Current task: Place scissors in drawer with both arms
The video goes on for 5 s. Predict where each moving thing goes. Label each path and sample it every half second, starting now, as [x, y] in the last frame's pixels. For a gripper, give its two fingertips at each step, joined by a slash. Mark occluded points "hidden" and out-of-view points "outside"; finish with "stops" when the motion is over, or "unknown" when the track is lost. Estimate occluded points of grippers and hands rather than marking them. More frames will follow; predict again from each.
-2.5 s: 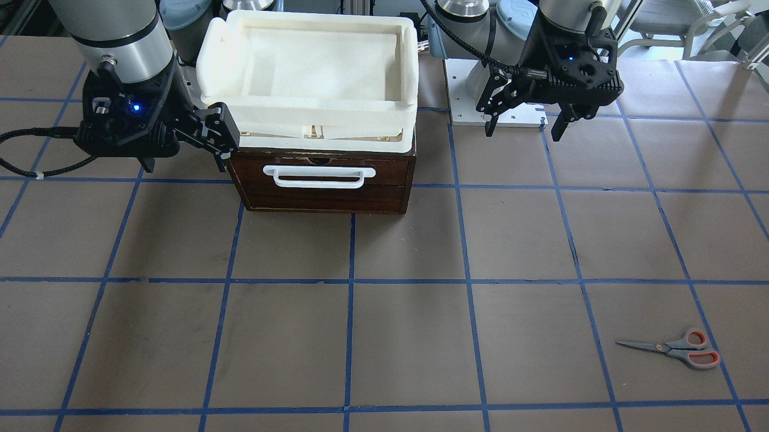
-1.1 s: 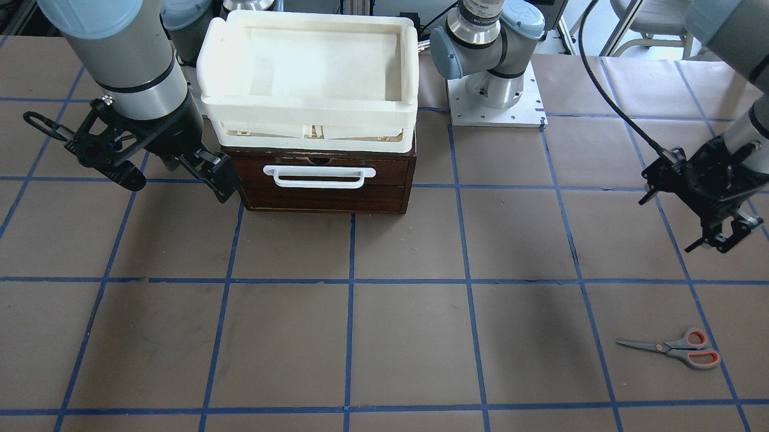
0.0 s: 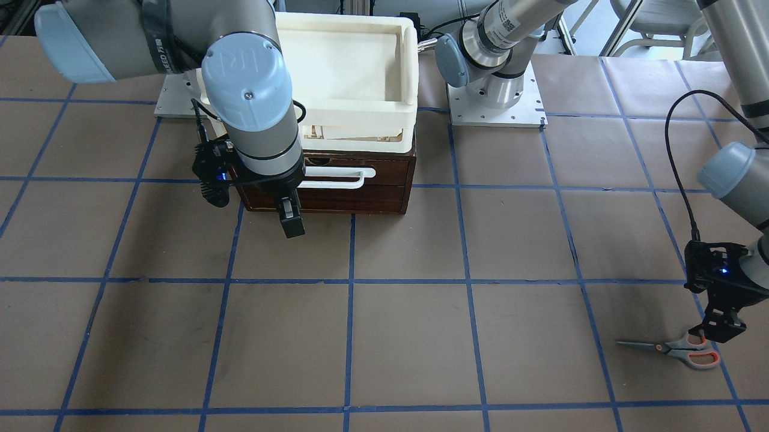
scissors with orange-grey handles: [679, 349] [679, 349] [679, 349] [679, 349] [679, 349] [679, 349] [679, 348] [677, 334] [670, 308] [649, 279] [627, 250]
wooden drawer with white handle: [321, 144] [321, 144] [321, 144] [321, 144] [321, 144] [321, 144] [321, 144] [321, 146] [322, 150] [321, 157] [320, 164]
robot's left gripper: [691, 332]/[686, 290] [691, 347]/[684, 305] [689, 356]/[674, 312] [685, 364]/[670, 322] [678, 365]/[664, 324] [673, 362]/[662, 331] [668, 355]/[663, 339] [667, 350]/[663, 335] [666, 315]/[661, 298] [645, 266]/[640, 249] [633, 253]/[628, 235]
robot's right gripper: [295, 222]/[284, 174] [313, 226]/[309, 180] [317, 227]/[315, 181] [316, 222]/[315, 176] [314, 217]/[314, 172] [314, 216]/[314, 172] [314, 220]/[315, 176] [315, 222]/[315, 178] [320, 232]/[320, 188] [322, 245]/[320, 200] [316, 254]/[312, 208]

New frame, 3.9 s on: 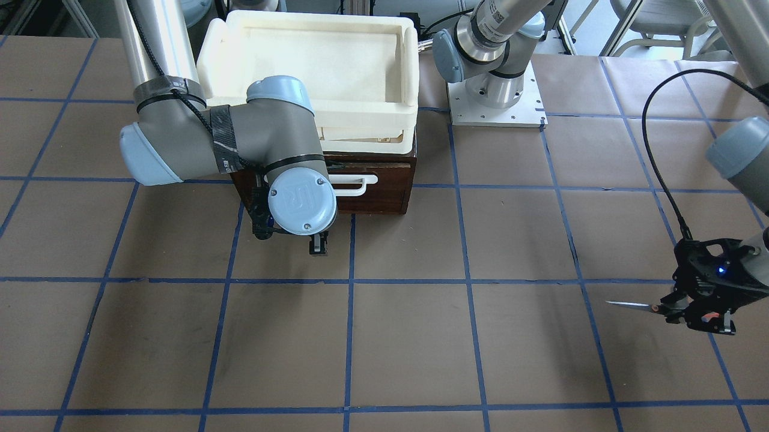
scissors with orange-grey handles: [673, 312] [651, 283] [630, 254] [608, 235] [592, 230] stops
wooden drawer with white handle: [322, 149] [321, 156] [320, 163] [319, 170] [319, 175] [319, 179] [320, 182] [320, 186] [318, 192] [316, 199] [316, 204]
robot's left gripper: [667, 321]/[662, 304] [647, 269]/[643, 252] [635, 254]/[631, 237] [594, 243]/[590, 225] [584, 239]/[581, 222] stops
robot's right gripper: [319, 229]/[319, 186] [322, 244]/[320, 200] [317, 253]/[313, 207] [311, 262]/[305, 216] [311, 267]/[304, 221] [313, 273]/[305, 226] [315, 280]/[307, 233] [317, 286]/[309, 239] [313, 295]/[305, 247] [308, 300]/[300, 252] [309, 310]/[300, 261]

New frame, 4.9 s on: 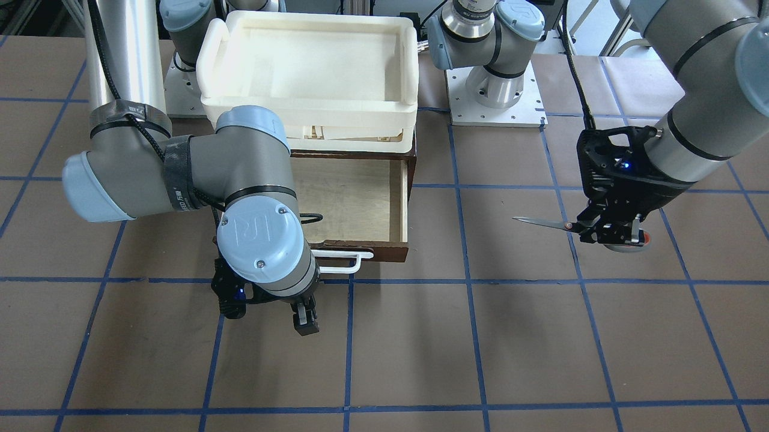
scissors with orange-grey handles: [590, 229] [590, 229] [589, 229] [589, 229] [588, 228] [587, 228] [587, 228] [586, 228] [586, 228] [585, 228] [564, 216]
robot's left gripper: [583, 238]/[580, 221] [583, 238]/[581, 221] [583, 238]/[581, 221] [582, 238]/[579, 221] [582, 238]/[579, 221] [581, 238]/[579, 220] [581, 237]/[578, 220] [580, 237]/[577, 220] [580, 237]/[577, 220] [579, 237]/[577, 220] [557, 225]/[554, 208]
robot's right gripper: [309, 308]/[300, 260] [308, 312]/[299, 263] [308, 316]/[299, 267] [305, 305]/[299, 255] [304, 300]/[301, 251] [305, 300]/[302, 252] [305, 304]/[301, 255] [304, 308]/[297, 260] [302, 314]/[294, 266] [301, 320]/[293, 271] [289, 302]/[279, 252]

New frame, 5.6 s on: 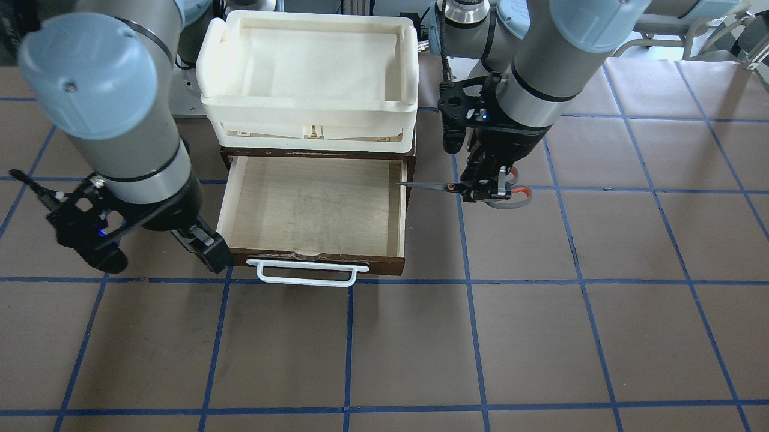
scissors with orange-grey handles: [478, 191] [420, 198] [374, 204] [353, 207] [345, 209] stops
robot's left gripper: [469, 198]/[467, 181] [400, 191]/[399, 174] [357, 216]/[358, 200] [337, 216]/[338, 200] [336, 213]/[337, 198] [338, 213]/[339, 198] [336, 217]/[337, 202] [337, 217]/[339, 202] [337, 224]/[340, 191] [337, 216]/[340, 171] [400, 181]/[387, 132]
robot's right gripper: [221, 262]/[179, 221] [167, 223]/[99, 208] [125, 213]/[53, 202] [137, 196]/[66, 192] [145, 182]/[74, 183] [146, 176]/[75, 177] [155, 166]/[85, 168] [163, 158]/[95, 160] [181, 158]/[112, 162] stops

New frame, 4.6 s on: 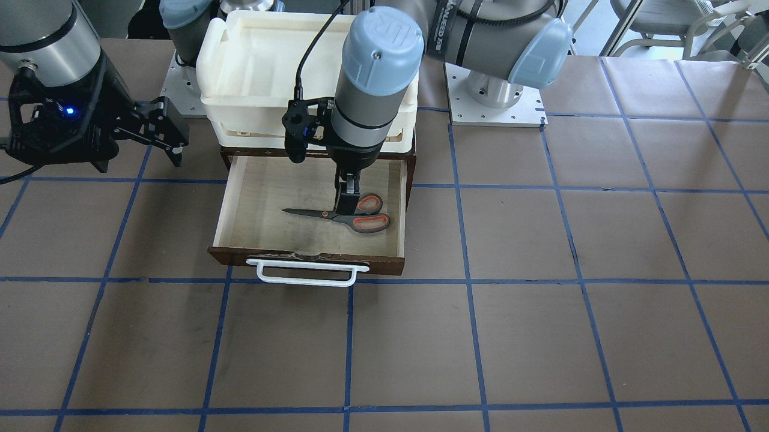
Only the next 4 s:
robot's left gripper: [341, 206]/[342, 160] [437, 176]/[417, 126] [536, 157]/[482, 125] [544, 138]/[487, 130] [537, 141]/[483, 138] [531, 136]/[474, 136] [530, 139]/[472, 137] [526, 137]/[468, 135] [525, 134]/[467, 132]

